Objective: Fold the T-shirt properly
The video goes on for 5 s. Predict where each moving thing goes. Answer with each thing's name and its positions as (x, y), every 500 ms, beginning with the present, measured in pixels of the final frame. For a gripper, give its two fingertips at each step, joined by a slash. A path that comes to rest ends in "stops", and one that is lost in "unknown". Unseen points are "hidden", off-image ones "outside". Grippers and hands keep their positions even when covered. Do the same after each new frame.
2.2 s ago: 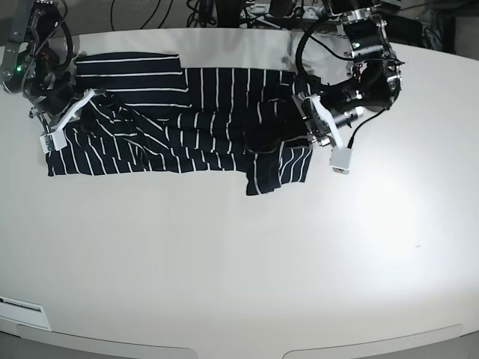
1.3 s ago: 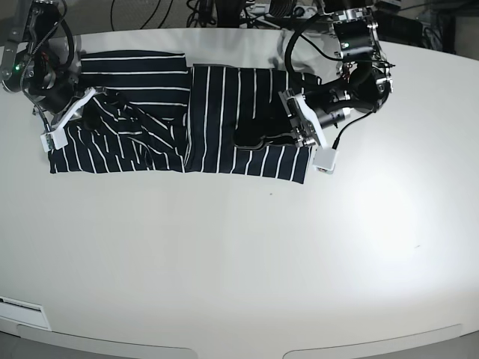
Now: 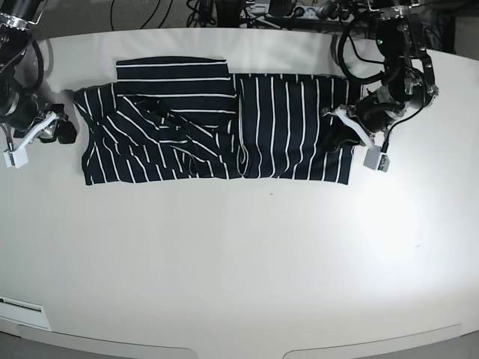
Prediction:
navy T-shirt with white stripes: (218, 125) (220, 124) (220, 124) (198, 129) (129, 154) (160, 162) (196, 138) (219, 130) (234, 126) stops
robot's left gripper: (323, 149)/(322, 149) (323, 149)/(323, 149) (320, 149)/(320, 149) (338, 160)/(338, 160) (352, 156)/(352, 156) (322, 141)/(322, 141) (311, 142)/(310, 141) (311, 142)/(310, 142) (311, 144)/(311, 144) (265, 116)/(265, 116) (229, 65)/(229, 65)
robot's right gripper: (76, 143)/(59, 142) (114, 129)/(101, 130) (120, 133)/(118, 133) (91, 158)/(89, 159) (36, 205)/(33, 206) (111, 198)/(108, 201) (175, 150)/(173, 154) (224, 129)/(217, 146) (273, 111)/(273, 113) (231, 205)/(231, 206) (207, 203)/(206, 204)

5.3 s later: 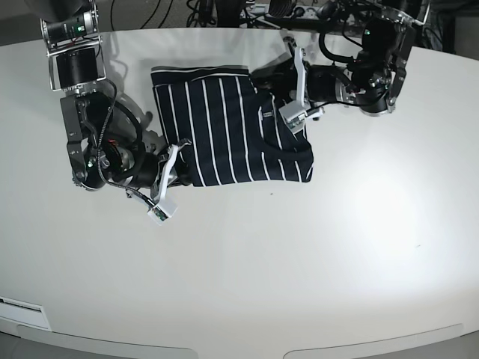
navy T-shirt with white stripes: (234, 127) (257, 144) (260, 163) stops
robot's left gripper: (257, 83)/(257, 83) (288, 164)/(287, 163) (287, 194)/(287, 194) (305, 233)/(304, 233) (354, 242)/(353, 242) (323, 137)/(322, 137) (327, 46)/(327, 45) outside outside outside outside
robot's right gripper: (202, 173)/(201, 174) (214, 123)/(214, 124) (214, 107)/(213, 108) (215, 136)/(214, 137) (156, 184)/(155, 185) (99, 127)/(99, 128) (87, 60)/(87, 60) outside outside outside outside

